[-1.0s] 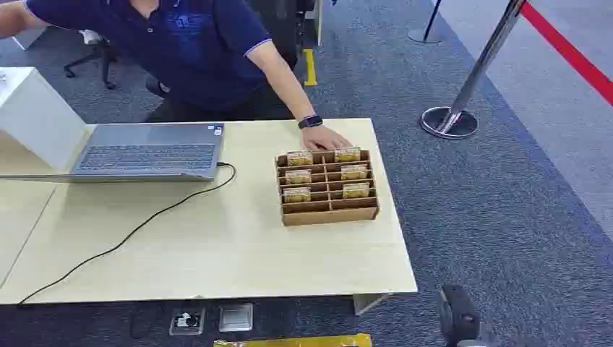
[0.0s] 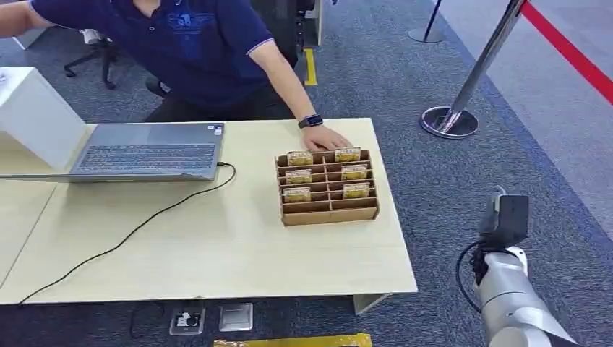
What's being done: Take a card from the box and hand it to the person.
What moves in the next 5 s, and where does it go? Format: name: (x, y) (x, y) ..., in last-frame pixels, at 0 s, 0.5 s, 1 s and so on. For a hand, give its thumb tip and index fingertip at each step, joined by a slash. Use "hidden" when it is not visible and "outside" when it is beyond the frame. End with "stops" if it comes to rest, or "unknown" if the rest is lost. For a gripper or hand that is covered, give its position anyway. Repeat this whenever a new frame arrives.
five-fingered robot hand: (494, 197)/(497, 187) (458, 197)/(480, 174) (400, 207)/(446, 169) (389, 211)/(422, 166) (385, 200)/(397, 160) (382, 192)/(384, 172) (369, 195)/(369, 180) (359, 194)/(358, 172) stops

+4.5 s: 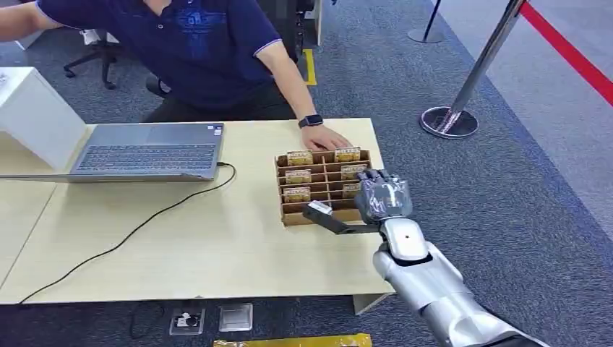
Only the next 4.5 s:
yellow printed card: (355, 192) (356, 190) (356, 187) (347, 171) (324, 135) (319, 126) (318, 122) (340, 151) (358, 184) (353, 190)
five-fingered robot hand: (359, 195)/(359, 173) (360, 193)/(360, 175) (360, 191)/(360, 177) (351, 175)/(351, 164) (329, 139)/(329, 129) (323, 134)/(321, 123) (318, 132)/(316, 117) (339, 152)/(363, 119) (419, 187)/(474, 145) (496, 211)/(547, 173)
human hand on the left: outside outside outside outside outside outside outside (120, 88)/(102, 90) (170, 120)/(152, 123) (170, 120)/(152, 123)
human hand on the right: (315, 151)/(334, 153) (315, 151)/(334, 152) (314, 151)/(334, 151) (313, 150)/(332, 150) (310, 149)/(330, 150) (301, 138)/(327, 134) (297, 130)/(326, 123) (325, 150)/(354, 149) (357, 161)/(390, 169) (365, 136)/(399, 156)

